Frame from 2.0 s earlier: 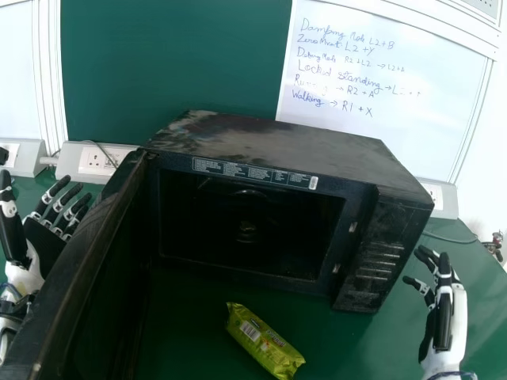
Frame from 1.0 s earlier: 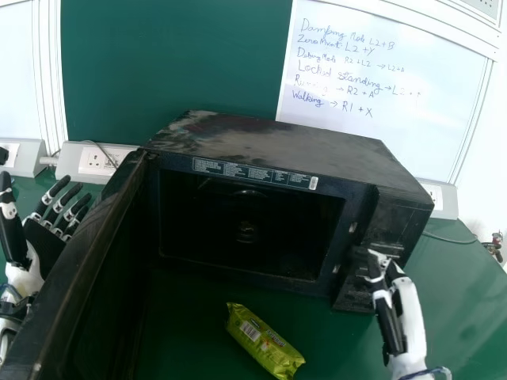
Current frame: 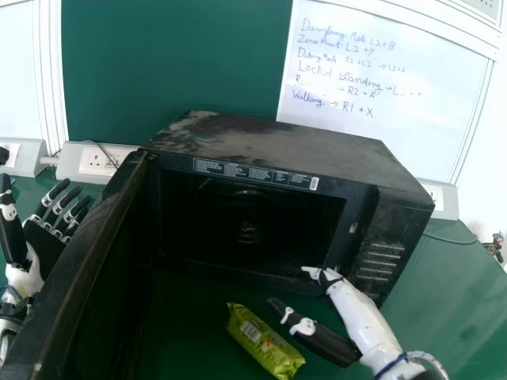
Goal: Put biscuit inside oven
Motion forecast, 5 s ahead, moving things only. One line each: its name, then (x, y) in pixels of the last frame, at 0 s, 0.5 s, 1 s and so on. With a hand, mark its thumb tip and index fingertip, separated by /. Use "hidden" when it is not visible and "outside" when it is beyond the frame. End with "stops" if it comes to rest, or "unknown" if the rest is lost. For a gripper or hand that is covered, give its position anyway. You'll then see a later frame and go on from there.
right robot hand: (269, 300)/(292, 268) (248, 318)/(278, 281) (232, 334)/(268, 293) (233, 344)/(271, 302) (235, 355)/(275, 311) (232, 362)/(272, 322) (231, 364)/(270, 328) (236, 364)/(274, 325) (243, 369)/(279, 330) (247, 378)/(282, 337) (247, 374)/(280, 337)

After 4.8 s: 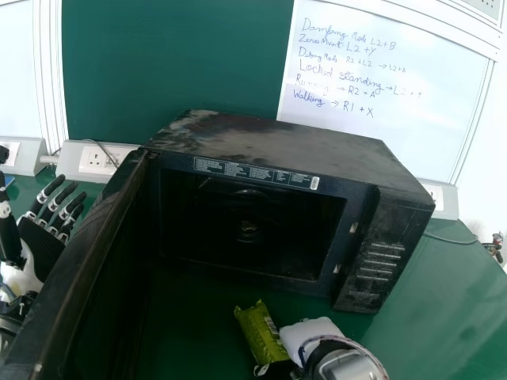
green biscuit packet: (268, 344) (266, 343) (262, 340) (260, 337) (261, 336) (261, 336) (262, 336) (262, 332) (265, 318) (263, 302) (258, 286)
right robot hand: (250, 375)/(281, 337) (242, 372)/(278, 336) (249, 363)/(273, 331) (253, 357)/(270, 328) (253, 355)/(272, 327) (251, 352)/(272, 326) (253, 351)/(274, 326) (252, 347)/(275, 322) (255, 332)/(278, 310) (253, 318)/(276, 293) (249, 299)/(272, 275)

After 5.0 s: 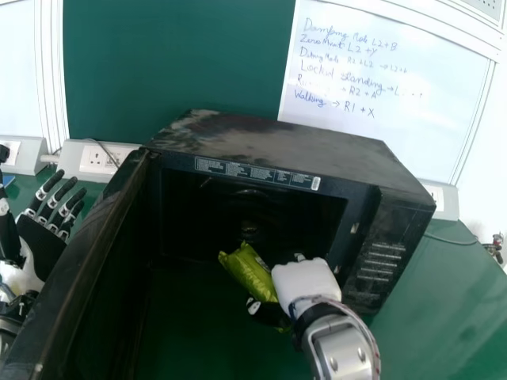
green biscuit packet: (258, 286) (253, 271) (248, 256) (243, 247) (241, 240) (240, 229) (240, 219) (239, 213) (239, 208) stops
right robot hand: (249, 299)/(272, 275) (243, 285)/(266, 261) (238, 270)/(259, 246) (233, 259)/(255, 237) (231, 252)/(253, 231) (230, 241)/(253, 222) (230, 230)/(253, 212) (230, 224)/(252, 206) (230, 218)/(251, 201) (229, 214)/(252, 198) (230, 213)/(253, 197)

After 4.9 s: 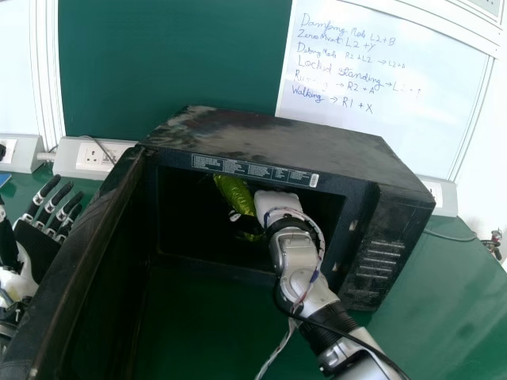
green biscuit packet: (241, 203) (240, 217) (239, 230) (238, 237) stops
right robot hand: (231, 212)/(253, 197) (227, 215)/(253, 198) (223, 218)/(252, 199) (220, 217)/(251, 197) (220, 219)/(250, 199) (221, 230)/(249, 210) (223, 240)/(247, 218) (233, 245)/(259, 225) (243, 250)/(270, 231) (269, 248)/(289, 231) (300, 245)/(310, 230)

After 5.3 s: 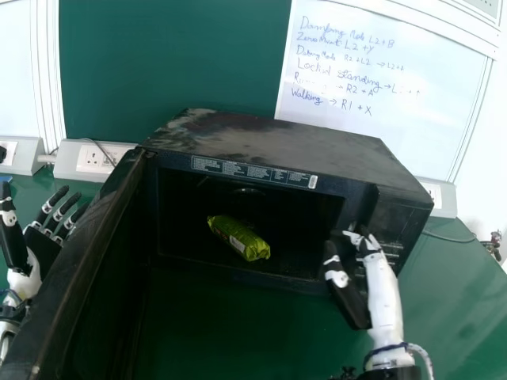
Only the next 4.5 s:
black microwave oven door: (98, 290) (98, 290) (107, 291) (127, 294) (158, 293) (197, 283) (238, 266) (256, 244) (254, 234) (254, 230)
left robot hand: (5, 182)/(67, 187) (17, 182)/(79, 189) (36, 185)/(96, 192) (48, 189)/(107, 194) (55, 190)/(113, 196) (69, 190)/(128, 199) (87, 189)/(147, 200) (105, 182)/(164, 198) (120, 180)/(172, 196) (126, 178)/(174, 194)
right robot hand: (329, 241)/(332, 232) (358, 235)/(355, 230) (380, 232)/(374, 228) (387, 231)/(381, 228) (389, 231)/(383, 228) (391, 230)/(385, 227) (393, 230)/(387, 227) (397, 227)/(391, 225) (405, 225)/(398, 223) (438, 233)/(425, 231)

